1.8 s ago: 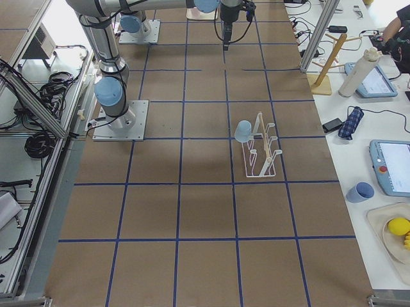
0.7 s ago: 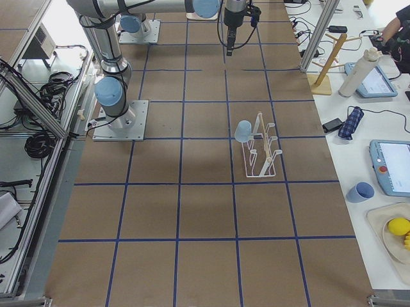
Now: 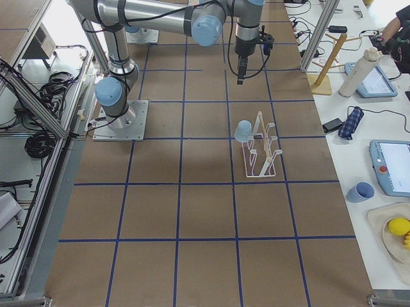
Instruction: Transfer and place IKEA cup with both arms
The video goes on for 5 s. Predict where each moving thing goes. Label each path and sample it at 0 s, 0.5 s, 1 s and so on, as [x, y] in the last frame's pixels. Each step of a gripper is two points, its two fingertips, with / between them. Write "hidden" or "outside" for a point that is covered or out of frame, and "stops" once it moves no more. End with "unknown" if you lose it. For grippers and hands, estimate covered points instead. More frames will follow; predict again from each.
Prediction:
light blue cup: [243, 131] [243, 131] [243, 131] [243, 131] [243, 131] [243, 131] [245, 129] [242, 118] [236, 98] [232, 82] hidden
robot's right gripper: [241, 71]/[240, 84] [244, 100]/[246, 114] [240, 115]/[241, 130] [241, 118]/[242, 134] [242, 120]/[243, 136] [244, 122]/[245, 135] [246, 122]/[247, 133] [245, 112]/[246, 123] [236, 92]/[237, 103] [232, 64]/[232, 78] [233, 30]/[231, 46]

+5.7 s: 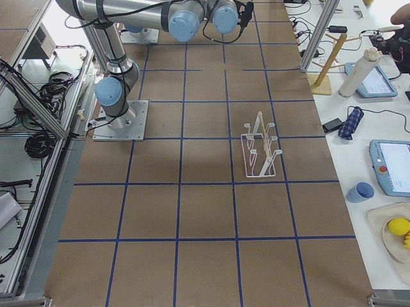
robot's left gripper: [221, 12]/[226, 3] [223, 10]/outside [221, 9]/outside [217, 12]/outside [218, 13]/outside [220, 5]/[221, 1] [221, 1]/[221, 0] [222, 1]/outside [223, 5]/[223, 4] [221, 13]/[221, 12] [219, 12]/[219, 12]
robot's right gripper: outside/[225, 8] outside/[219, 1] outside/[218, 2] outside/[221, 6] outside/[220, 4] outside/[219, 6] outside/[218, 9] outside/[222, 8] [236, 5]/[229, 26] [229, 43]/[225, 60] [228, 49]/[226, 62]

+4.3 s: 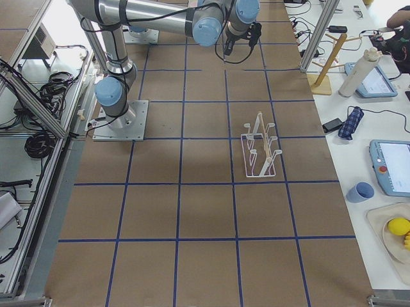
robot's left gripper: [222, 9]/[223, 9] [219, 15]/[219, 15] [220, 6]/[220, 6] outside/[219, 0] [219, 3]/[219, 4] [218, 6]/[218, 6] [216, 6]/[216, 6] [215, 8]/[215, 8] [218, 4]/[215, 8] outside outside
robot's right gripper: [232, 30]/[227, 49] [227, 49]/[224, 63] [232, 49]/[231, 61] [235, 47]/[235, 59] stops

